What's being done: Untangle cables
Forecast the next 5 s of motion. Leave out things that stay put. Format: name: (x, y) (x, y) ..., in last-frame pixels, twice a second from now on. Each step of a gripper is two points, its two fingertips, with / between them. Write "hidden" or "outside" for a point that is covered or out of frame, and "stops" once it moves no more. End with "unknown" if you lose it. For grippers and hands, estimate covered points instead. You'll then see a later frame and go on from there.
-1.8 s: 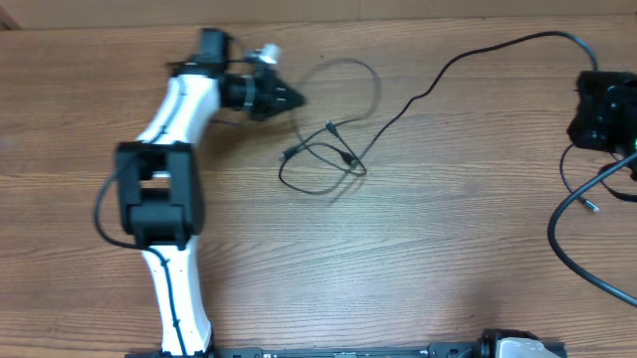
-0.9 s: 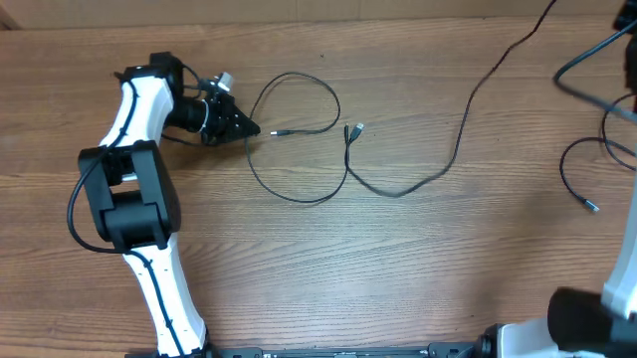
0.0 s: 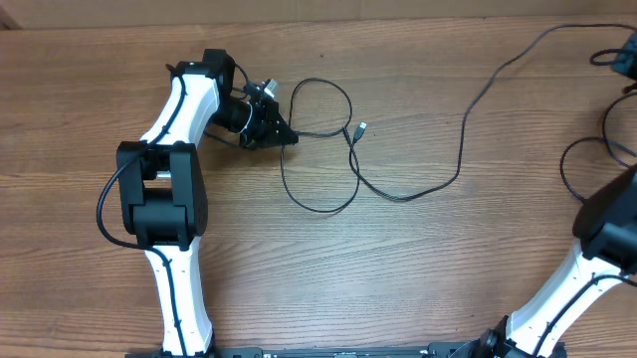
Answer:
long black USB cable: (474, 115) (463, 119) stops
robot's left gripper: (297, 140)/(297, 140) (304, 139)/(304, 139) (305, 132)/(305, 132) (305, 128)/(305, 128) stops
robot's right gripper: outside (601, 87)/(605, 89) (574, 86)/(616, 107) (509, 77)/(545, 111) (422, 107)/(457, 142) (374, 161)/(415, 186) (380, 147)/(428, 173) (443, 198)/(496, 233) (416, 212)/(449, 252) (401, 185)/(414, 227) (399, 187)/(407, 226)

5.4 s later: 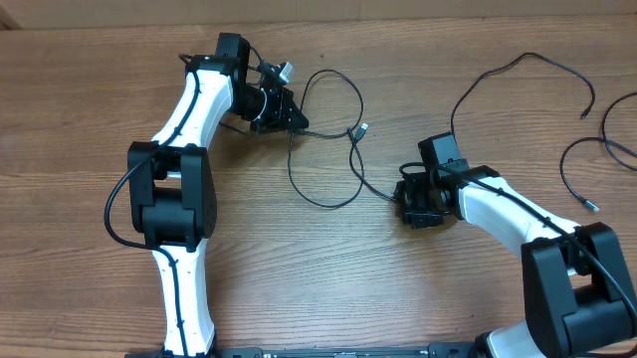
long black USB cable: (462, 123) (459, 120) (477, 111) (495, 101) (503, 102) (503, 109) (504, 116) stops
robot's right gripper: (397, 200)/(400, 214) (394, 195)/(394, 195) (424, 131)/(424, 131) (501, 70)/(501, 70) (583, 48)/(583, 48) (530, 111)/(561, 141) (498, 170)/(526, 206) (466, 206)/(488, 242) (464, 180)/(484, 220) (492, 186)/(505, 224) (496, 185)/(507, 220)

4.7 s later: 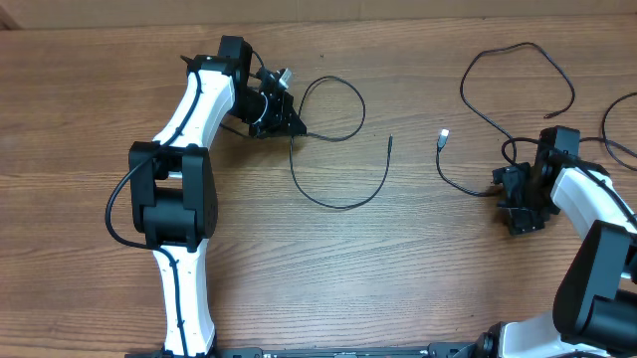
long black USB cable: (504, 116) (504, 116) (506, 115) (508, 101) (530, 87) (522, 83) stops
short black cable: (337, 144) (337, 144) (337, 144) (337, 144) (337, 144) (337, 144) (337, 144) (338, 144) (339, 141) (344, 128) (346, 112)
robot's left gripper: (306, 131)/(306, 131) (306, 131)/(306, 130) (305, 130)/(306, 130) (305, 130)/(306, 130) (305, 130)/(306, 130) (305, 130)/(306, 130) (305, 131)/(306, 130) (306, 130)/(306, 130) (309, 127)/(309, 127) (334, 89)/(334, 89) (351, 49)/(351, 48)
robot's right gripper: (496, 187)/(508, 223) (496, 185)/(502, 204) (495, 193)/(495, 193) (518, 159)/(518, 159) (585, 109)/(585, 109) (558, 129)/(559, 130) (540, 104)/(573, 134) (550, 45)/(590, 78) (402, 98)/(445, 112) (380, 121)/(428, 123) (354, 137)/(400, 124)

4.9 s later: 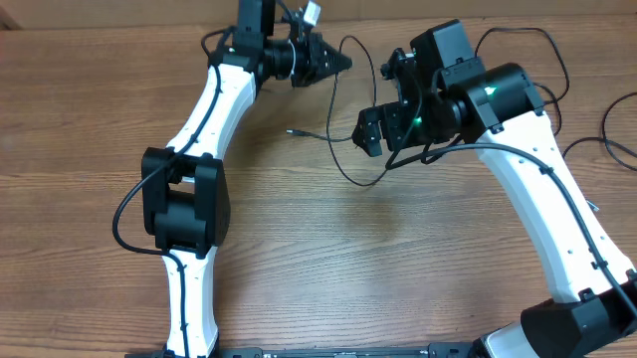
short black cable: (346, 116) (345, 96) (344, 82) (343, 80) (345, 80) (347, 83) (343, 85) (339, 93) (359, 109) (380, 125) (384, 128)
robot's left gripper: (349, 59)/(349, 59) (356, 22)/(356, 22) (362, 6)/(362, 5) (363, 9)/(363, 9) (361, 20)/outside (354, 20)/outside (348, 15)/outside (332, 53)/(350, 38) (328, 77)/(364, 77) (324, 93)/(366, 99) (298, 96)/(340, 98)
robot's right gripper: (358, 140)/(405, 128) (337, 137)/(379, 118) (328, 128)/(361, 113) (341, 113)/(342, 113) (345, 109)/(345, 109) (346, 108)/(346, 108) (336, 113)/(360, 106) (366, 106)/(419, 100) (461, 107)/(525, 116) (479, 134)/(541, 152) (437, 139)/(481, 170)

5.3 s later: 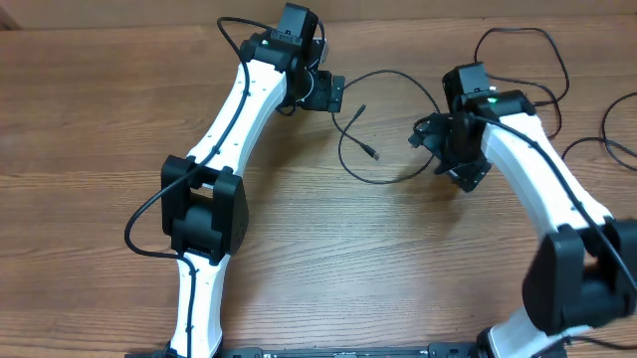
short black cable: (384, 128) (384, 128) (384, 128) (384, 128) (384, 128) (388, 122) (393, 118) stops
robot's left gripper: (297, 101)/(339, 102) (297, 101)/(339, 103) (297, 102)/(338, 104) (297, 103)/(338, 104) (296, 103)/(338, 105) (295, 106)/(337, 107) (295, 106)/(337, 108) (297, 108)/(339, 107) (297, 108)/(339, 107) (298, 107)/(340, 106) (284, 101)/(325, 99)
robot's right gripper: (418, 150)/(454, 180) (412, 170)/(429, 186) (412, 173)/(423, 185) (410, 181)/(419, 192) (412, 180)/(414, 183) (422, 162)/(422, 162) (492, 143)/(492, 143) (452, 130)/(475, 145) (463, 127)/(493, 142) (467, 113)/(500, 127) (388, 138)/(425, 130)

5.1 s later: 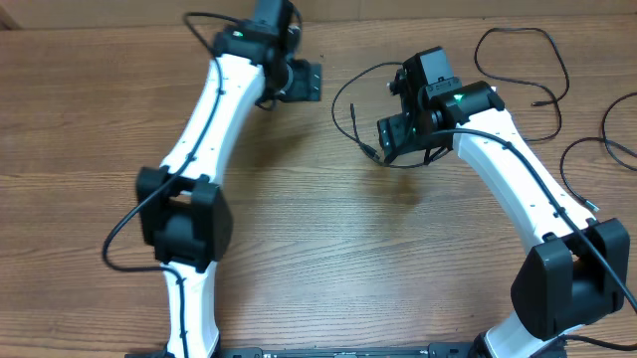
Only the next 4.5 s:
long black USB cable: (523, 85) (523, 85) (523, 85) (523, 85) (523, 85) (523, 85) (523, 85) (524, 85) (531, 82) (535, 81)
short black cable: (394, 117) (394, 117) (394, 117) (394, 117) (394, 117) (394, 117) (396, 116) (417, 106) (444, 95) (448, 94)
robot's left gripper: (272, 94)/(315, 91) (237, 89)/(279, 83) (234, 91)/(279, 88) stops
robot's right gripper: (384, 145)/(421, 135) (371, 157)/(410, 135) (364, 165)/(400, 143) (361, 165)/(394, 144) (362, 164)/(391, 145) (362, 166)/(388, 149) (375, 157)/(375, 157) (398, 141)/(398, 141) (437, 130)/(437, 130) (410, 137)/(450, 129)

